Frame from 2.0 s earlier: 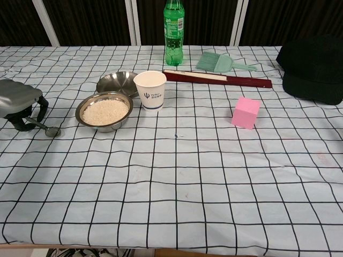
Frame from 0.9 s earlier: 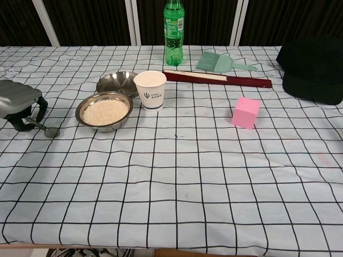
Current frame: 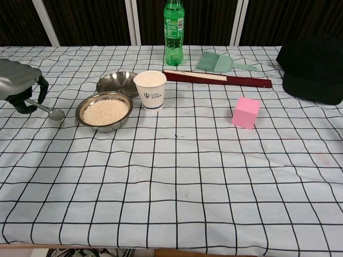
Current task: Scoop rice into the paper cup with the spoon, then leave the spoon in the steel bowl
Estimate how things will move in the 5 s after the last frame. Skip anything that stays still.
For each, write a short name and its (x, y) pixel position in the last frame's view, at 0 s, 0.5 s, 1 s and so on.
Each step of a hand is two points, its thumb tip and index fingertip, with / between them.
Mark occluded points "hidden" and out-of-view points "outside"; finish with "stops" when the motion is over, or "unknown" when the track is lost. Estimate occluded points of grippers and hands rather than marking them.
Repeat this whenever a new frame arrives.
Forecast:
small metal spoon: (47, 109) (48, 88) (63, 83) (82, 81) (94, 88) (101, 95) (107, 99) (109, 100) (109, 103) (109, 105) (98, 105)
five-fingered robot hand: (40, 102)/(33, 109) (40, 79)/(32, 84) (54, 69)/(46, 74) (74, 66)/(68, 69) (92, 73)/(86, 75) (101, 80)/(96, 84) (108, 86)/(103, 90) (112, 86)/(106, 91) (113, 90)/(108, 95) (109, 91)/(103, 95) (96, 89)/(88, 93)

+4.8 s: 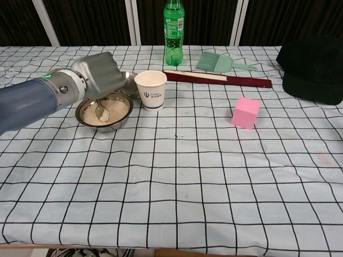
small metal spoon: (100, 105) (96, 103) (94, 101) (95, 96) (99, 89) (108, 78) (121, 64) (133, 57) (142, 60) (146, 63) (147, 65)
five-fingered robot hand: (99, 89)/(91, 94) (91, 88)/(83, 92) (87, 85)/(79, 90) (90, 80)/(81, 86) (93, 73)/(83, 78) (101, 63)/(92, 69) (111, 50)/(104, 55) (123, 43)/(116, 48) (134, 45)/(126, 49) (142, 47)/(135, 51) (147, 50)/(141, 53)

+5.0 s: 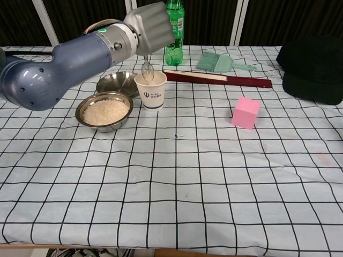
small metal spoon: (147, 65) (148, 71) (153, 72) (154, 70) (147, 58) (105, 40) (71, 41) (81, 59) (100, 72) (110, 78) (110, 84)
five-fingered robot hand: (147, 50)/(141, 53) (153, 57)/(146, 60) (158, 59)/(152, 63) (159, 57)/(153, 60) (149, 43)/(143, 47) (97, 23)/(90, 29) (58, 26)/(50, 33) (68, 46)/(61, 53) (88, 60)/(82, 66) (98, 66)/(92, 71) (98, 74)/(91, 72)

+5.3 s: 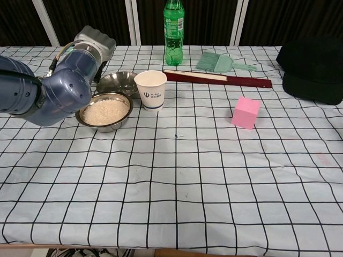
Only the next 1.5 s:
five-fingered robot hand: (96, 81)/(89, 72) (96, 76)/(87, 66) (96, 64)/(84, 51) (55, 63)/(21, 35)

